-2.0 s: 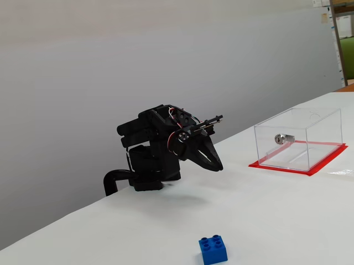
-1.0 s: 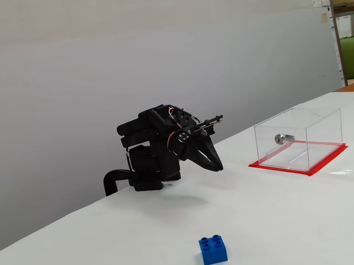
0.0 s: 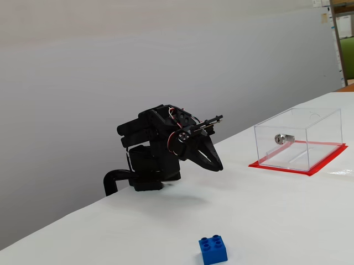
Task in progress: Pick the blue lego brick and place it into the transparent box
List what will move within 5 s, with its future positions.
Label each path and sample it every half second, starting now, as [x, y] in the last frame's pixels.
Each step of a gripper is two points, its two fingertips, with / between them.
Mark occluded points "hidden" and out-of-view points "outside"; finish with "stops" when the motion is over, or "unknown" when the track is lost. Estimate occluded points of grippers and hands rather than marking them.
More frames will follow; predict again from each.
black robot gripper: [218, 170]/[222, 168] [218, 170]/[222, 168] [218, 170]/[222, 168] [218, 170]/[222, 168] [218, 170]/[222, 168] [221, 169]/[225, 167] [223, 168]/[227, 166] [225, 152]/[228, 150] [230, 134]/[233, 132] [239, 128]/[242, 126] [231, 133]/[236, 132]

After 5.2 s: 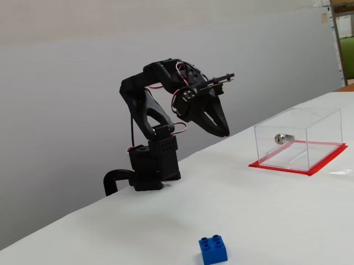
black robot gripper: [224, 136]/[228, 135] [198, 151]/[203, 150] [191, 159]/[197, 158] [168, 179]/[204, 168] [169, 197]/[214, 187] [177, 215]/[221, 205] [184, 234]/[229, 222] [184, 247]/[229, 236] [182, 260]/[228, 248] [192, 259]/[229, 248] [202, 258]/[229, 247]

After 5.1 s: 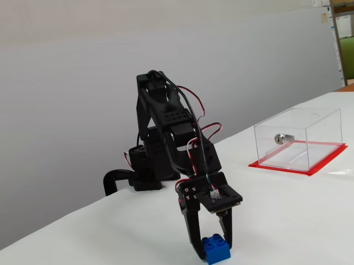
blue lego brick: [216, 249] [222, 199] [226, 145] [238, 102] [270, 80] [278, 79] [284, 79] [291, 81] [297, 83] [307, 106] [317, 130]
black robot gripper: [204, 258]/[230, 247] [211, 205]/[235, 196] [217, 150]/[238, 141] [233, 103]/[247, 93] [272, 79]/[276, 72] [282, 78]/[284, 74] [290, 78]/[290, 76] [298, 80]/[296, 78] [305, 82]/[302, 80] stops

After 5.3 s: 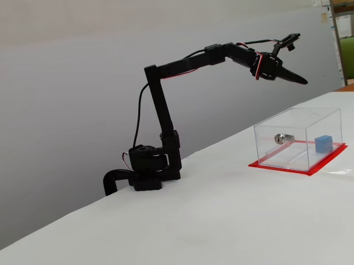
black robot gripper: [307, 83]/[302, 81] [301, 81]/[299, 80] [291, 73]/[290, 72] [269, 74]/[270, 73] [244, 95]/[247, 93] [230, 126]/[233, 124] [225, 147]/[229, 145] [222, 160]/[227, 158] [220, 168]/[224, 165] [219, 170]/[223, 168] [219, 170]/[223, 168]

